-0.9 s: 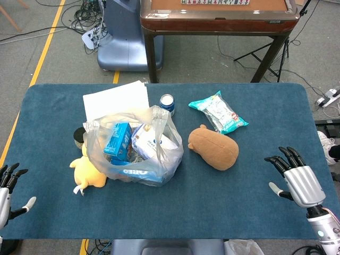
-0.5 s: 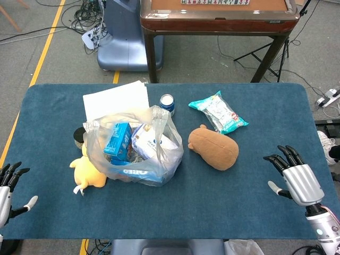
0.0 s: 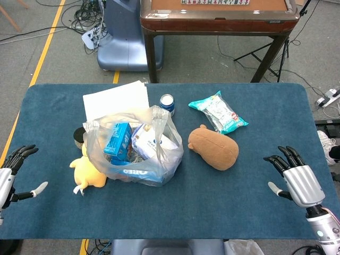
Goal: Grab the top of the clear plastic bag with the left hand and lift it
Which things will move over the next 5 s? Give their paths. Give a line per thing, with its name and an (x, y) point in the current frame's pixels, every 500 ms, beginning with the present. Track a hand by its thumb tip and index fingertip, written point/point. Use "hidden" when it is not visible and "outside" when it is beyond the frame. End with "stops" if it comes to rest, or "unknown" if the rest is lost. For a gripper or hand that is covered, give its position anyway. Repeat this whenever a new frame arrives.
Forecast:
clear plastic bag of groceries: (135, 147) (135, 147) (135, 147) (136, 147) (140, 147) (143, 147) (145, 147) (147, 147) (148, 148) (148, 150) (148, 152)
left hand: (47, 182)/(38, 149) (69, 165)/(69, 127) (87, 165)/(91, 129) (102, 160)/(118, 133) (122, 156)/(137, 134) (139, 150)/(154, 132) (152, 143)/(168, 131) (160, 134)/(179, 129) (166, 136)/(182, 130) (169, 150)/(180, 136) (169, 157)/(176, 144)
right hand: (268, 183)/(263, 158) (271, 184)/(267, 159) (274, 184)/(270, 160) (274, 184)/(270, 160) (276, 185)/(272, 161) (278, 186)/(274, 161) stops

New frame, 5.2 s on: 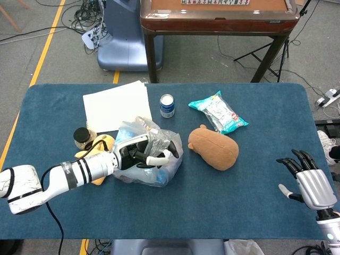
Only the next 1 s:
clear plastic bag of groceries: (148, 153) (156, 165) (148, 154)
left hand: (168, 160)/(174, 148) (156, 142)/(155, 135) (133, 125)/(132, 117)

